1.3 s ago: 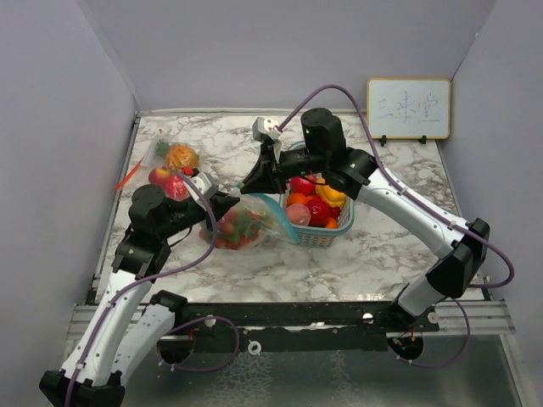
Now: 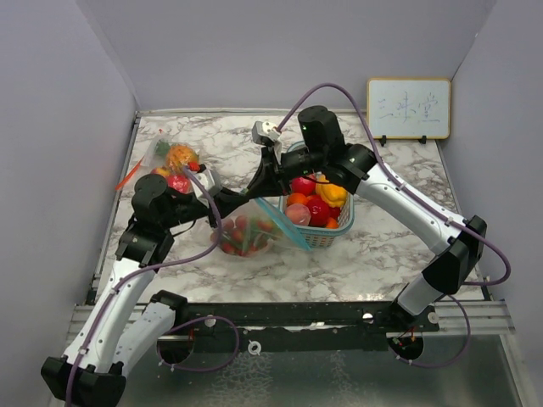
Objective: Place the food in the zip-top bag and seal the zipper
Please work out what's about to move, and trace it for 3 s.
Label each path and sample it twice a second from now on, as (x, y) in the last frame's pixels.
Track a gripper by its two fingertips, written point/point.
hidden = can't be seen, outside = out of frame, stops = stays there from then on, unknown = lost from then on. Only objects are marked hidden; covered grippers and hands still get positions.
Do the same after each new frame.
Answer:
clear zip-top bag of strawberries with blue zipper: (254, 227) (240, 217) (226, 205) (213, 195) (212, 185) (216, 179) (222, 188)
robot's left gripper: (249, 198)/(249, 198) (236, 190)/(236, 190) (216, 178)/(216, 178) (189, 157)/(189, 157) (187, 148)/(187, 148) (194, 147)/(206, 148) (196, 146)/(226, 150)
robot's right gripper: (245, 196)/(245, 194) (243, 191)/(242, 190) (256, 194)/(256, 193) (265, 197)/(265, 196) (270, 196)/(273, 184) (278, 168)/(300, 152) (292, 169)/(320, 160)

